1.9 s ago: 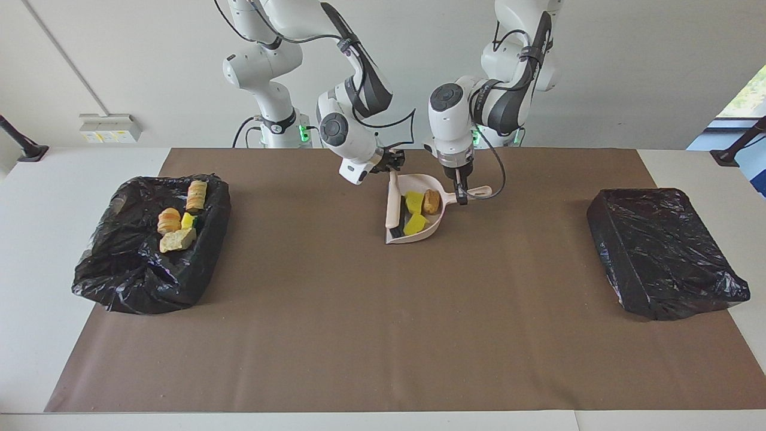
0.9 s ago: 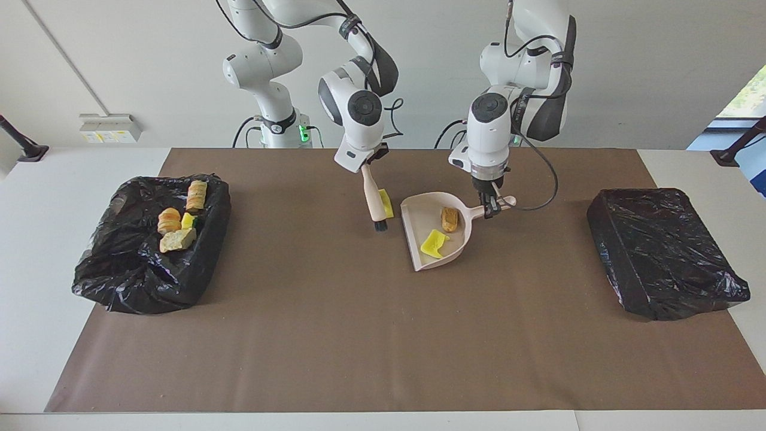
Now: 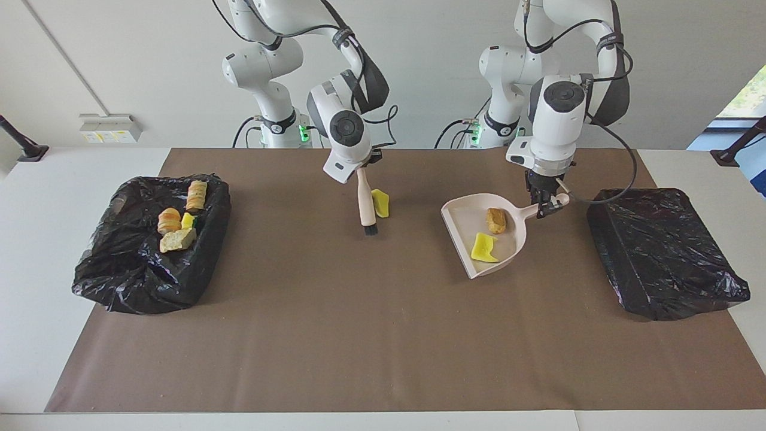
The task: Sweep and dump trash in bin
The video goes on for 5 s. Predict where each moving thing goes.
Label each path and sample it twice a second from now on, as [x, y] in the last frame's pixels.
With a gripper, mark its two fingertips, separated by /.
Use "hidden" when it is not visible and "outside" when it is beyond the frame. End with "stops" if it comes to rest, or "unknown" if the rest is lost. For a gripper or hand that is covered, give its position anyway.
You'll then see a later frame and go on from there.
pink dustpan: [488, 232] [437, 224] [418, 219] [425, 221] [434, 228] [485, 236] [613, 224] [675, 214] [713, 208] [734, 200] [733, 196]
pink hand brush: [365, 196] [340, 199] [371, 199] [379, 193] [372, 193] [370, 186] [375, 181] [380, 179] stops
yellow sponge chunk: [379, 202] [357, 209] [384, 207] [398, 205] [406, 212] [454, 218] [574, 210] [622, 206] [637, 211] [647, 217] [651, 218]
notched yellow sponge piece: [483, 247] [431, 239] [411, 235] [414, 236] [424, 242] [479, 250] [616, 240] [670, 231] [686, 230] [686, 238] [687, 238]
brown bread piece: [496, 220] [447, 214] [426, 211] [430, 211] [440, 218] [489, 223] [612, 210] [656, 200] [661, 197] [660, 204] [667, 210]
left gripper: [357, 169]/[366, 168] [330, 171]/[340, 170] [361, 172]/[371, 171] [367, 166]/[377, 164] [358, 167]/[367, 165] [365, 158]/[375, 158] [374, 154]/[384, 156] [376, 159]/[387, 160] [376, 166]/[391, 167] [334, 181]/[371, 180] [265, 180]/[309, 181]
right gripper: [535, 206]/[541, 218] [482, 202]/[487, 213] [461, 198]/[466, 208] [464, 199]/[469, 211] [476, 206]/[481, 218] [531, 210]/[537, 222] [658, 186]/[669, 197] [715, 174]/[724, 183] [750, 163]/[753, 172] [765, 152]/[765, 161] [760, 148]/[762, 156]

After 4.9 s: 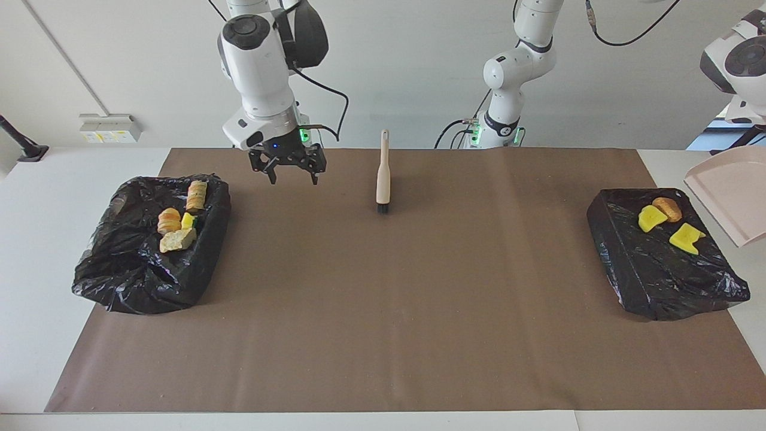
pink dustpan: [742, 193] [662, 223] [573, 252] [488, 276] [414, 287] [385, 296] stops
left gripper: [273, 183]/[316, 184] [206, 152]/[253, 156] [179, 136]/[225, 141] [180, 134]/[226, 139] stops
right gripper: [765, 144]/[765, 152] [713, 181]/[728, 191] [608, 203]/[619, 213] [504, 222]/[516, 228] [418, 231]/[432, 233] [381, 244]/[394, 244] [379, 247]/[393, 247] [376, 250]/[402, 251] [413, 234]/[456, 237] [530, 182]/[581, 189] [576, 145]/[627, 153]

